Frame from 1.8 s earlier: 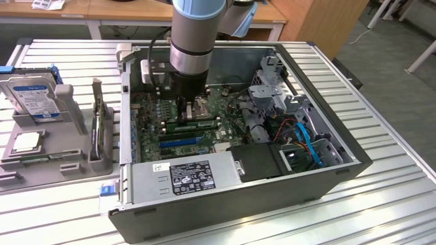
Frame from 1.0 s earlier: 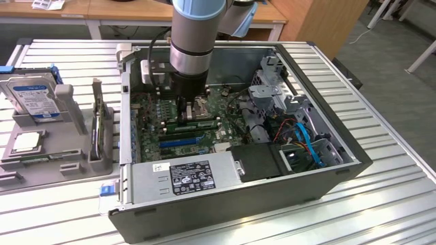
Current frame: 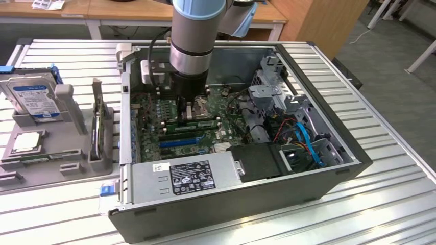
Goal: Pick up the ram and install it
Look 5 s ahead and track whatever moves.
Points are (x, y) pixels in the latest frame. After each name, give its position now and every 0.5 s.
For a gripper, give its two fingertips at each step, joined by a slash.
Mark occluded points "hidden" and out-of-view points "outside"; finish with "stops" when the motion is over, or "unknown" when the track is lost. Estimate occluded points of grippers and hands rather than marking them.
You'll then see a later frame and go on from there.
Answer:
black robot gripper: (182, 125)/(191, 121) (182, 125)/(191, 121) (182, 125)/(191, 121) (182, 125)/(191, 121) (182, 125)/(191, 121) (182, 125)/(191, 121) (182, 125)/(191, 120) (182, 123)/(191, 119) (182, 120)/(191, 116) (182, 117)/(191, 113) (182, 114)/(192, 109)

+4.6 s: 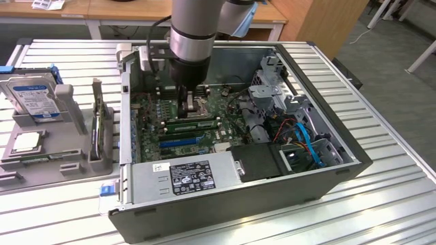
black robot gripper: (182, 116)/(191, 112) (182, 113)/(192, 108) (183, 109)/(192, 103) (183, 105)/(193, 98) (183, 101)/(193, 93) (184, 98)/(194, 89) (184, 95)/(194, 85) (184, 93)/(194, 83) (184, 92)/(195, 82) (187, 92)/(198, 81) (190, 91)/(201, 81)

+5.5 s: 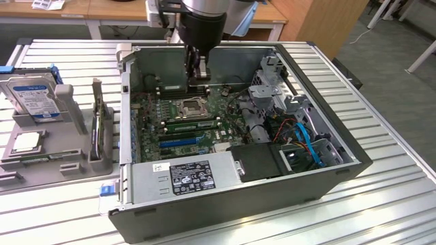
black robot gripper: (193, 91)/(204, 81) (199, 91)/(211, 81) (203, 91)/(216, 80) (205, 91)/(219, 80) stops

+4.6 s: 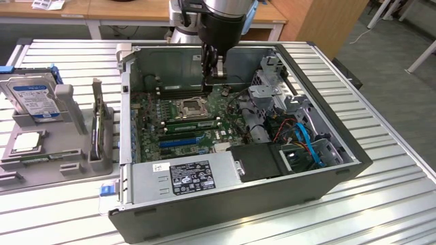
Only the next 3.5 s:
black robot gripper: (208, 91)/(220, 80) (208, 91)/(219, 81) (208, 91)/(217, 81) (208, 90)/(216, 81) (207, 90)/(214, 81) (207, 90)/(213, 82) stops

